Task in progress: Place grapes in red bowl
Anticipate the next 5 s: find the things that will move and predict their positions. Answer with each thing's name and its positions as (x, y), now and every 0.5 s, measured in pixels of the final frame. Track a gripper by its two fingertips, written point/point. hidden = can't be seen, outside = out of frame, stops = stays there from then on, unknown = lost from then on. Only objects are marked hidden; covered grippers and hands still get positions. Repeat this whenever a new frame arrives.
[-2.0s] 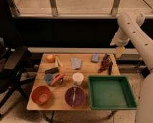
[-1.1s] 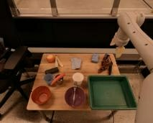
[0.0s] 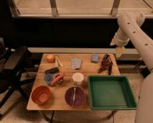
robot's right gripper: (118, 58)/(112, 46) (120, 56)/(114, 44) (123, 57)/(114, 45) (122, 57)/(114, 46) (118, 60)/(108, 49) (113, 63)/(103, 52) (108, 65)/(98, 56) (108, 65)/(98, 56) (105, 66)/(96, 57) (103, 67)/(95, 58) (104, 68)/(95, 59)

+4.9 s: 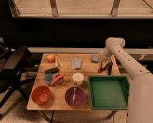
bunch of red grapes: (104, 65) (104, 65) (104, 65) (104, 65) (104, 65) (104, 65) (103, 64) (99, 64) (94, 64) (93, 64) (92, 63)
robot's right gripper: (103, 68)/(95, 59) (104, 69)/(96, 60) (104, 68)/(96, 60) (106, 70)/(98, 61) (106, 73)/(99, 64) (103, 72)/(100, 67) (101, 67)/(100, 67) (98, 64)/(97, 64) (94, 61)/(93, 60) (92, 60)/(92, 59) (92, 60)/(91, 59)

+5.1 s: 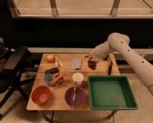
bunch of red grapes: (91, 63) (83, 62) (79, 65) (79, 65) (71, 67) (61, 71) (55, 73) (48, 74) (38, 78) (35, 83) (34, 87)
robot's right gripper: (91, 59)/(90, 59) (84, 58)/(83, 57) (80, 60)/(79, 60) (80, 60)/(79, 60) (69, 60)/(68, 60) (57, 66)/(56, 65) (56, 67)/(55, 67) (49, 69)/(48, 69) (37, 74)/(36, 74) (37, 80)/(31, 79) (40, 85)/(25, 81)

